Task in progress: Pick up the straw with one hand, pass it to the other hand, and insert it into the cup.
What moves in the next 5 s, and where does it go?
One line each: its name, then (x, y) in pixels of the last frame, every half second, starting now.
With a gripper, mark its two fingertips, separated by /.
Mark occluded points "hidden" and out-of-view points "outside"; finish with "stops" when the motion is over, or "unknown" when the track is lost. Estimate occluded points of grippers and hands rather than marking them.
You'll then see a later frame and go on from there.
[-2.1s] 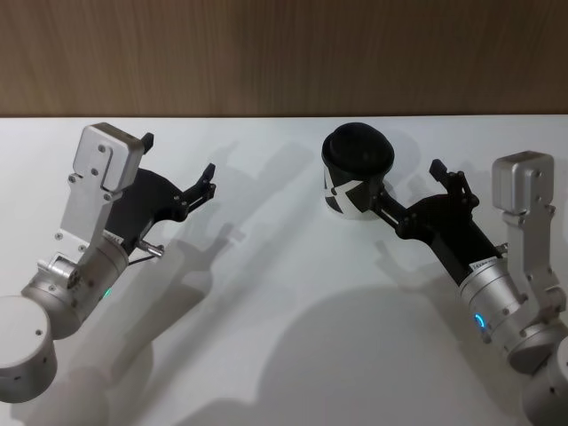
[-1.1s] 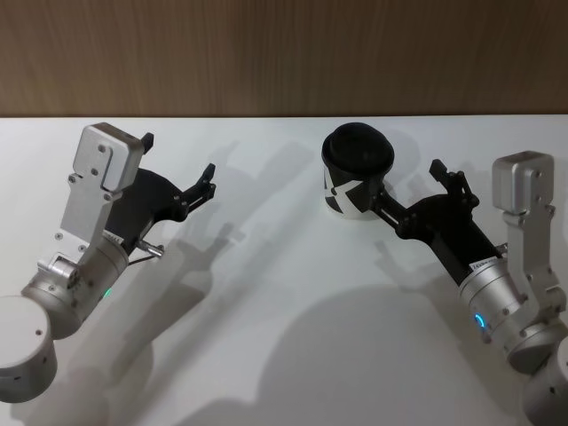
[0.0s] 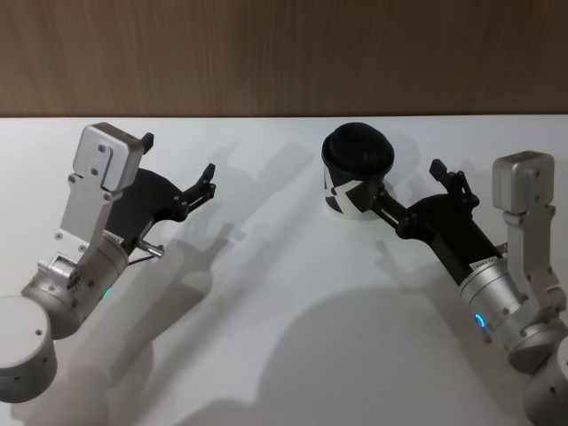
robot's right gripper: (376, 180)/(436, 163) (391, 181)/(449, 165) (410, 195)/(468, 184) (428, 213)/(486, 205) (438, 222)/(496, 212) (444, 230)/(501, 222) (449, 234)/(505, 226) (452, 237)/(507, 229) stops

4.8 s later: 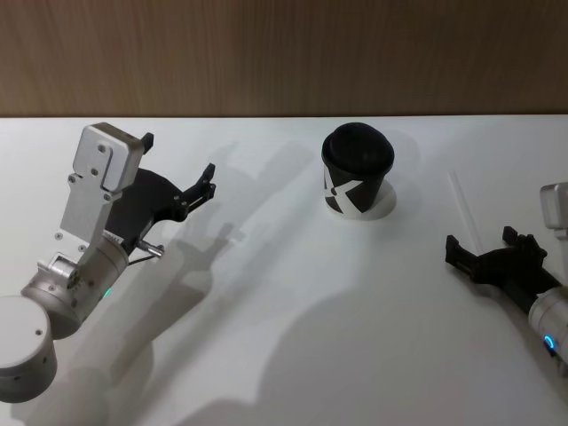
white straw: (467, 213) (467, 213) (467, 213) (464, 214) (462, 212) (468, 183) (476, 131) (465, 79) (439, 44) (404, 27) (386, 21)
robot's right gripper: (452, 240)/(507, 231) (449, 242)/(504, 232) (452, 241)/(495, 233) (465, 239)/(482, 236) (474, 239)/(477, 238) (482, 213)/(484, 212) (494, 160)/(496, 160) (487, 110)/(490, 109) (464, 75)/(466, 74) (427, 56)/(429, 54) (413, 51)/(415, 48)

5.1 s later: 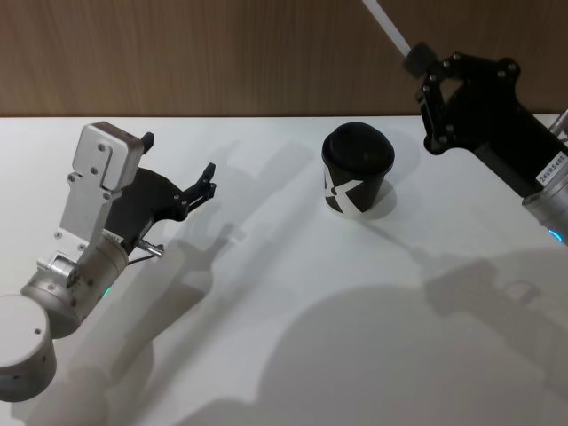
robot's left gripper: (151, 136)/(210, 167) (166, 123)/(223, 153) (188, 104)/(242, 131) (222, 81)/(267, 99) (262, 36)/(298, 40) (296, 14)/(332, 10) (327, 3)/outside outside outside outside outside

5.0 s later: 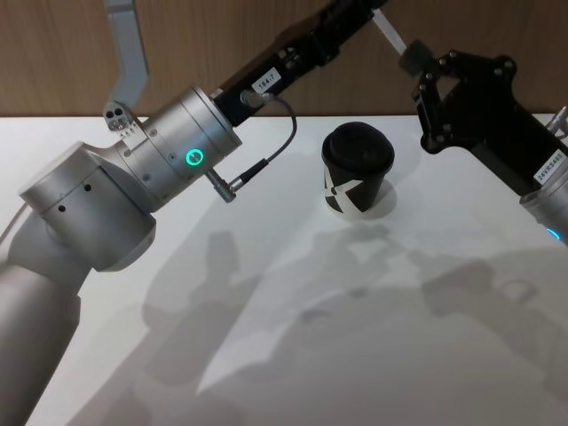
white straw: (379, 17) (377, 18) (377, 18) (370, 20) (362, 22) (353, 24) (359, 35) (363, 45) (361, 48) (362, 53) (364, 60)
robot's left gripper: outside outside outside outside outside outside (363, 16)/(366, 17) (368, 22)/(371, 23) (367, 29)/(370, 30) (369, 40)/(372, 41) (373, 48)/(375, 50)
robot's right gripper: (407, 48)/(410, 46) (407, 48)/(410, 46) (396, 53)/(414, 35) (379, 67)/(427, 18) (372, 77)/(437, 11) stops

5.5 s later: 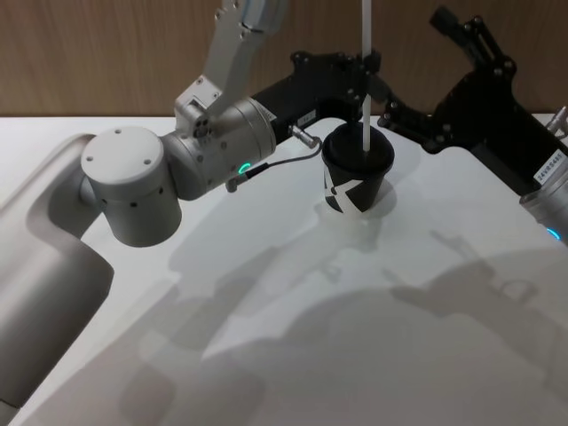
white straw: (367, 67) (368, 68) (368, 75) (370, 86) (368, 120) (369, 144) (369, 149) stops
robot's left gripper: (373, 56)/(375, 57) (374, 58)/(376, 59) (374, 65)/(376, 67) (376, 72)/(378, 74) (374, 70)/(387, 78) (364, 62)/(402, 86) (357, 58)/(408, 91) (357, 59)/(408, 92) (353, 58)/(404, 91) (352, 53)/(403, 87) (349, 43)/(401, 77)
robot's right gripper: (372, 77)/(437, 11) (372, 77)/(437, 11) (372, 77)/(437, 11) (372, 77)/(437, 11) (372, 77)/(437, 11) (372, 77)/(437, 11) (372, 77)/(437, 11) (372, 77)/(437, 10) (375, 66)/(441, 3) (383, 58)/(448, 1) (390, 51)/(456, 2)

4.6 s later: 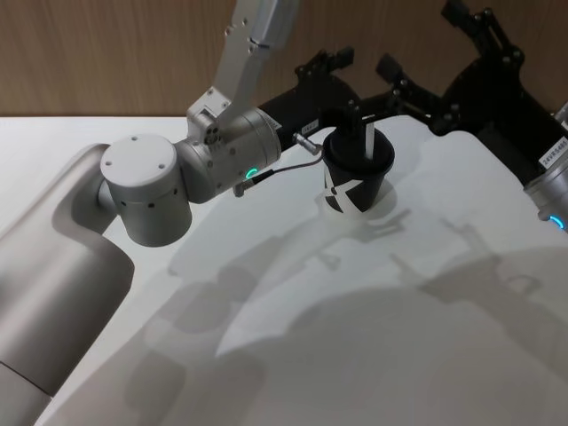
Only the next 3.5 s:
robot's left gripper: (352, 51)/(403, 85) (346, 42)/(398, 76) (329, 43)/(381, 78) (316, 45)/(369, 82) (310, 47)/(364, 84) (301, 49)/(356, 87) (297, 51)/(352, 87) (295, 51)/(351, 87)
robot's right gripper: (384, 56)/(450, 1) (392, 50)/(457, 2) (392, 52)/(456, 10) (386, 69)/(448, 28) (385, 81)/(446, 41) (388, 84)/(448, 44) stops

